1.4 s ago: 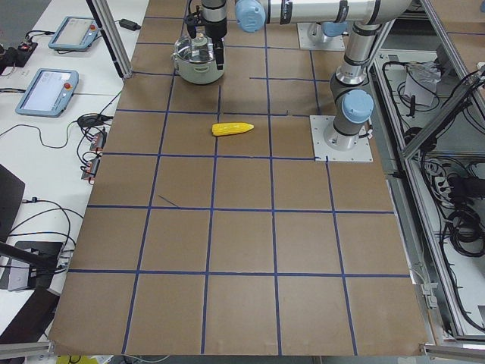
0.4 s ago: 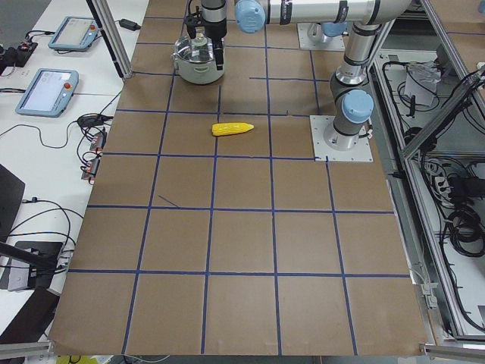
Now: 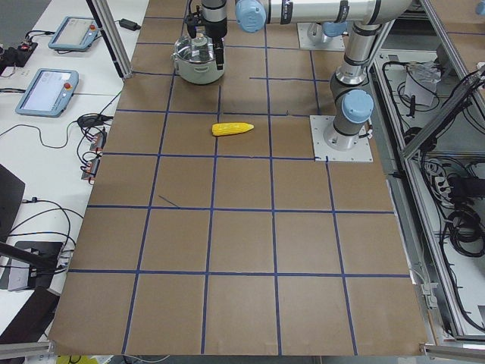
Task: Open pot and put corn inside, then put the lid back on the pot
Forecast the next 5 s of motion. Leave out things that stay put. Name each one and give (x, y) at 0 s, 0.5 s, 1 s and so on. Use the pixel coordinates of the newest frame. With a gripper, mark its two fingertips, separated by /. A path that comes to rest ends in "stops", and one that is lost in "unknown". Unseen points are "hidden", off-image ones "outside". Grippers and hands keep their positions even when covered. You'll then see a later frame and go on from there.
glass pot lid: (199, 47) (199, 47) (199, 47) (199, 47) (199, 47) (199, 47) (199, 47) (199, 44) (198, 41) (196, 31) (199, 15)
robot's left gripper: (220, 70)/(218, 55) (220, 71)/(218, 56) (220, 72)/(218, 57) (219, 73)/(218, 58) (218, 73)/(216, 57) (218, 75)/(217, 60) (219, 93)/(220, 77) (219, 106)/(219, 91) (221, 117)/(220, 102) (227, 123)/(226, 108) (231, 128)/(230, 114)
robot's right gripper: outside (216, 10)/(214, 0) (200, 29)/(198, 17) (193, 39)/(191, 27) (193, 41)/(191, 29) (195, 42)/(193, 31) (198, 45)/(196, 35) (199, 45)/(198, 38) (200, 44)/(198, 38) (195, 28)/(194, 22) (199, 0)/outside

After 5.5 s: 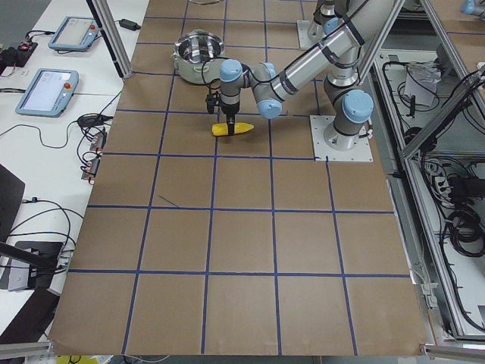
yellow corn cob: (232, 129) (232, 129) (230, 125) (223, 112) (216, 100) (210, 85) (205, 66) (200, 48) (199, 44) (200, 53) (201, 55)
glass pot lid: (204, 1) (219, 1) (231, 2) (236, 2) (241, 2) (244, 2) hidden hidden hidden hidden hidden
robot's left gripper: (231, 135)/(230, 120) (231, 136)/(229, 121) (229, 136)/(228, 122) (228, 132)/(227, 125) (220, 120)/(220, 117) (204, 77)/(204, 73) (200, 39)/(199, 35) (197, 39)/(196, 35) (194, 45)/(192, 42) (194, 50)/(191, 36) (189, 51)/(188, 35)

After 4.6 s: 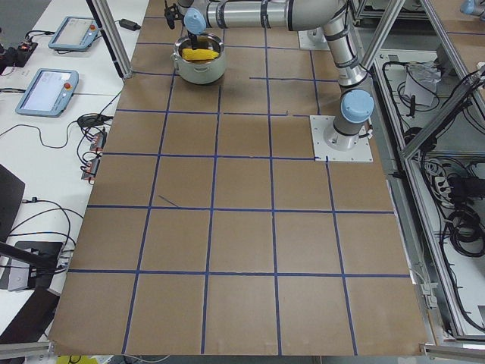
robot's left gripper: (195, 50)/(191, 35) (187, 53)/(186, 37) (186, 63)/(188, 47) (200, 69)/(202, 53) (219, 76)/(220, 60) stops
robot's right gripper: outside outside (232, 4)/outside (231, 8)/(230, 2) (224, 13)/(223, 7) (216, 22)/(216, 16) (208, 30)/(208, 24) (199, 35)/(199, 28) (200, 40)/(200, 34) stops

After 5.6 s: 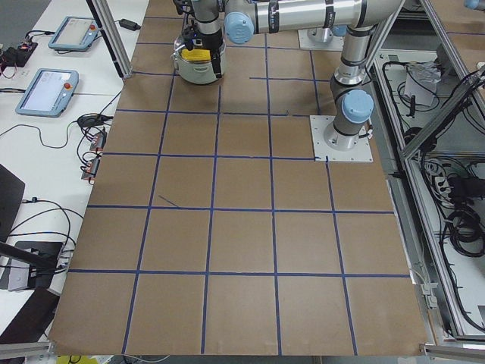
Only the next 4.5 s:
robot's right gripper: (199, 44)/(199, 38) (199, 45)/(199, 38) (199, 45)/(199, 38) (196, 44)/(196, 33) (192, 37)/(192, 25) (195, 18)/(194, 6) outside outside outside outside

